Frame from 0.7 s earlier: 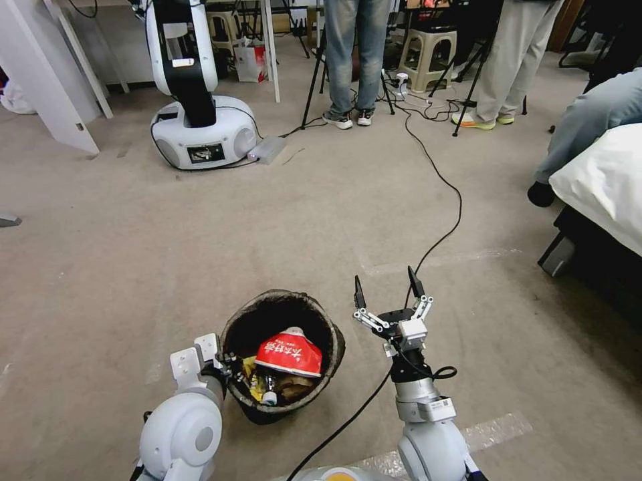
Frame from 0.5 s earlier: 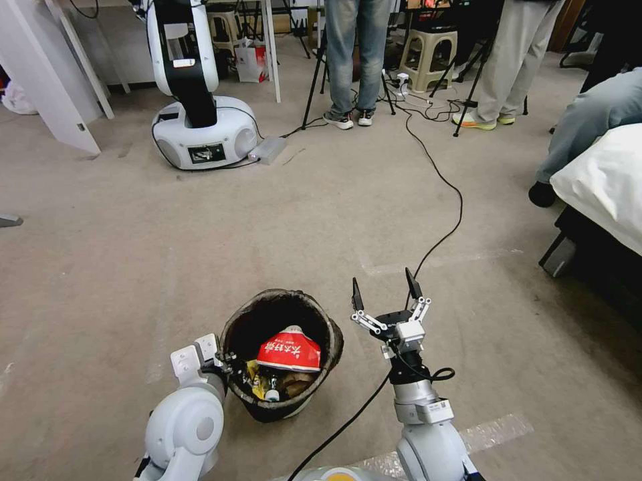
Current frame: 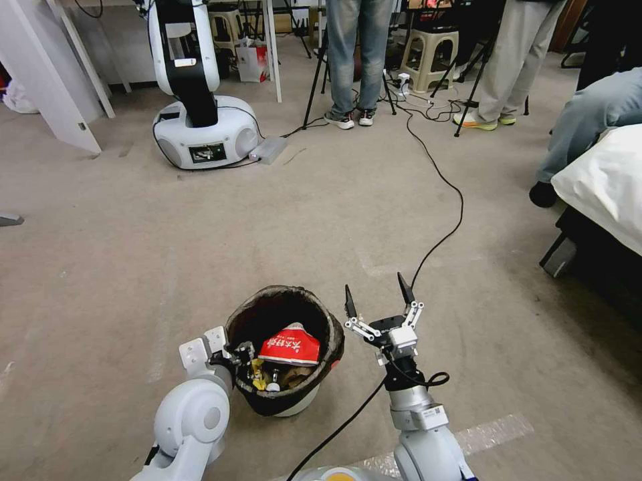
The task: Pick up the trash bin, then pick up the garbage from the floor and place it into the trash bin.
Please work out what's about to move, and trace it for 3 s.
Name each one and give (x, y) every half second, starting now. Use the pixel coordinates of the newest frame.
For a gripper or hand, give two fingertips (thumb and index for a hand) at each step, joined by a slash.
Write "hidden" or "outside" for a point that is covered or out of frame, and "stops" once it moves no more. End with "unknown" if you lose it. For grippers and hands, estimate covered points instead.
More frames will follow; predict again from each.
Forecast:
human hand on the left: outside outside outside outside (611, 67)/(603, 73) (596, 60)/(588, 67) (581, 63)/(572, 70)
robot's left gripper: (232, 349)/(248, 342) (221, 322)/(260, 307) (196, 291)/(244, 281) (201, 308)/(254, 306) (204, 316)/(257, 315) stops
robot's right gripper: (397, 275)/(348, 288) (391, 279)/(341, 293) (393, 280)/(343, 293) (420, 276)/(368, 283) stops

